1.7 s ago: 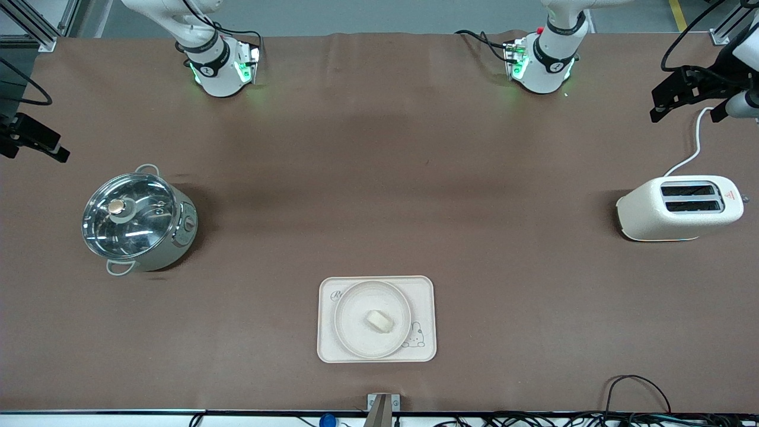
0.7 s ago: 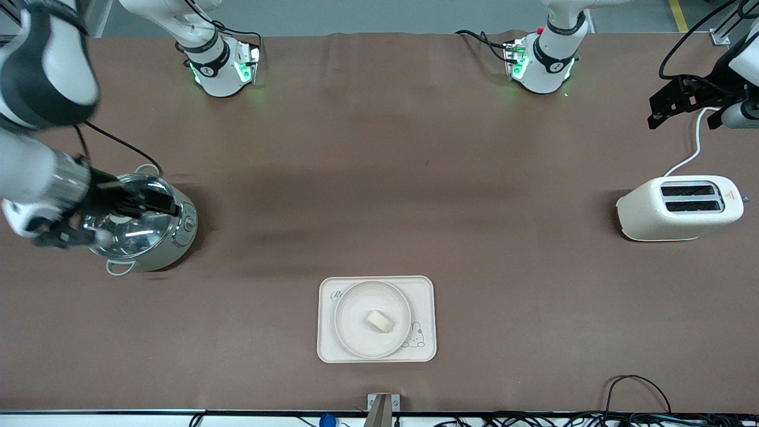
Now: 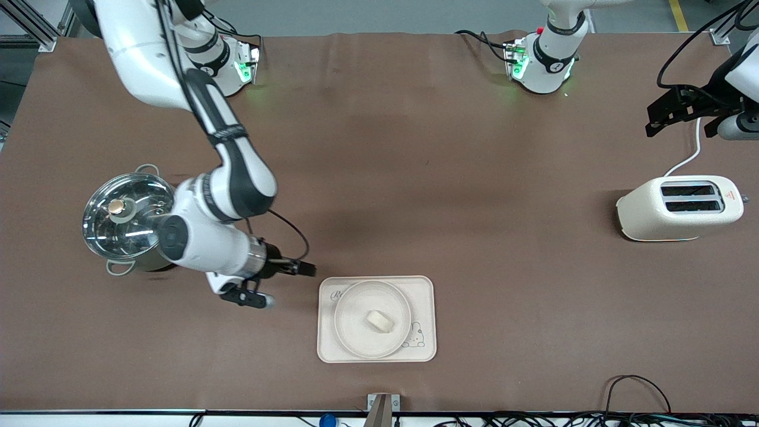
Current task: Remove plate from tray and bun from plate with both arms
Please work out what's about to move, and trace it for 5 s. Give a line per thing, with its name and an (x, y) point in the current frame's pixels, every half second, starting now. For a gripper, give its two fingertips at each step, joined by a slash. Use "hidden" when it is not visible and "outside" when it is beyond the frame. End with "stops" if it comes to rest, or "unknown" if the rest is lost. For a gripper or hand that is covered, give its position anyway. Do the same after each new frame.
round cream plate: (372, 319) (372, 319) (372, 319) (372, 319) (373, 318) (378, 300) (384, 277) (380, 252) (375, 228) stops
small pale bun: (378, 321) (378, 321) (378, 321) (378, 321) (379, 320) (385, 302) (391, 280) (387, 255) (382, 230) stops
robot's left gripper: (648, 134)/(702, 134) (649, 134)/(703, 134) (650, 134)/(704, 134) (650, 133)/(704, 134) (647, 138)/(701, 138) (645, 142)/(698, 142) (639, 160)/(689, 160) (646, 164)/(696, 163) (609, 197)/(653, 194) (544, 218)/(582, 208) (493, 232)/(525, 216)
robot's right gripper: (282, 267)/(311, 272) (317, 293)/(345, 300) (325, 305)/(342, 309) (329, 306)/(340, 309) (337, 308)/(343, 309) (345, 311)/(346, 311) (348, 269)/(349, 270) (346, 225)/(347, 225) (342, 222)/(343, 222) (340, 229)/(349, 228) (325, 232)/(352, 231)

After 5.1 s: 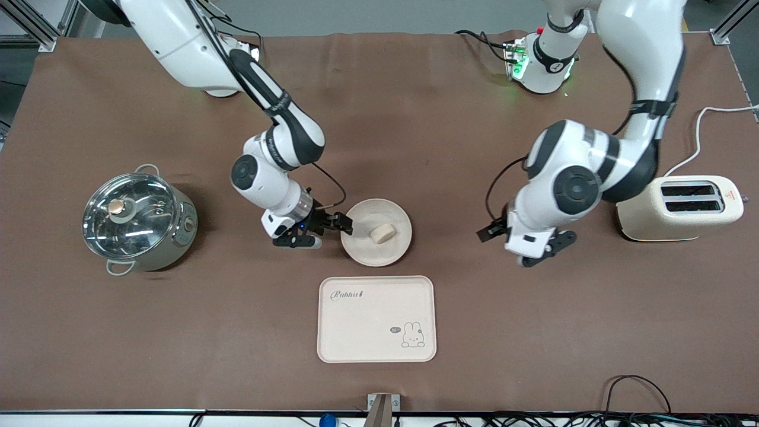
small pale bun: (382, 234) (383, 234) (383, 234) hidden hidden hidden hidden (530, 251) (536, 255) stops
robot's left gripper: (483, 234)/(514, 216) (421, 235)/(445, 213) (386, 245)/(407, 225) (369, 239)/(389, 222) (373, 239)/(389, 225) (381, 241)/(385, 237) (465, 255)/(468, 252) (532, 253)/(534, 251) (526, 267)/(537, 250) (532, 282)/(548, 255) (558, 289)/(581, 263)
robot's right gripper: (322, 233)/(349, 232) (249, 240)/(280, 240) (156, 235)/(195, 236) (66, 182)/(113, 182) (26, 154)/(79, 153) (28, 155)/(82, 151) (29, 155)/(83, 151) (30, 141)/(84, 138) (21, 114)/(79, 112) (27, 113)/(85, 111) (33, 112)/(90, 109)

